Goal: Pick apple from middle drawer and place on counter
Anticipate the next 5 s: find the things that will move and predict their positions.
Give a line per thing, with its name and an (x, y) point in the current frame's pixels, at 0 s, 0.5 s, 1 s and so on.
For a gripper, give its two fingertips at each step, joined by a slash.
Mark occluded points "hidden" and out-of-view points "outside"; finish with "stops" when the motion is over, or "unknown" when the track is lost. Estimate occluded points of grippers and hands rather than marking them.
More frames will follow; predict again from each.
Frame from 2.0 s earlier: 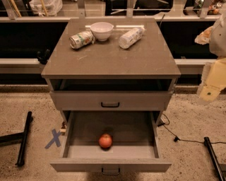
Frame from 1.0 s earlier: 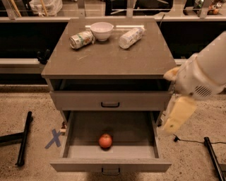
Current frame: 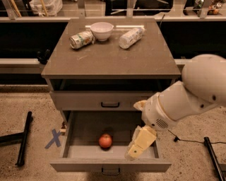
robot gripper: (129, 158)/(134, 106) (124, 168)/(130, 119) (120, 172)/(127, 128) (118, 171)/(125, 130) (119, 165)/(125, 127) (117, 160)/(121, 124) (113, 156)/(117, 122) (109, 153)/(113, 120) (106, 151)/(111, 120) (105, 151)/(109, 121) (104, 152)/(108, 122)

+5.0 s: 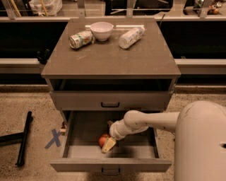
red apple: (105, 141) (105, 140) (109, 139) (116, 138) (122, 136) (126, 136) (128, 131) (132, 110) (132, 100) (134, 91) (136, 74)
robot gripper: (104, 152)/(108, 122) (102, 148)/(105, 129) (106, 147)/(108, 130) (113, 146)/(113, 128) (119, 146)/(119, 126) (123, 146)/(123, 126) (124, 141)/(124, 121) (128, 120)/(127, 100) (129, 110)/(128, 89) (130, 101)/(129, 80) (132, 84)/(132, 62)

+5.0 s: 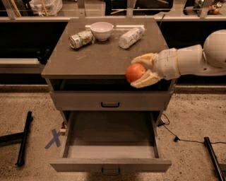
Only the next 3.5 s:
red apple: (136, 74) (135, 55) (136, 49) (136, 48) (136, 51) (135, 49) (131, 49) (133, 51)
robot gripper: (132, 84)/(132, 62) (130, 66)/(132, 44) (130, 58)/(133, 38) (130, 56)/(134, 39) (130, 58)/(135, 41) (131, 59)/(138, 38) (134, 66)/(145, 34) (139, 66)/(151, 33)

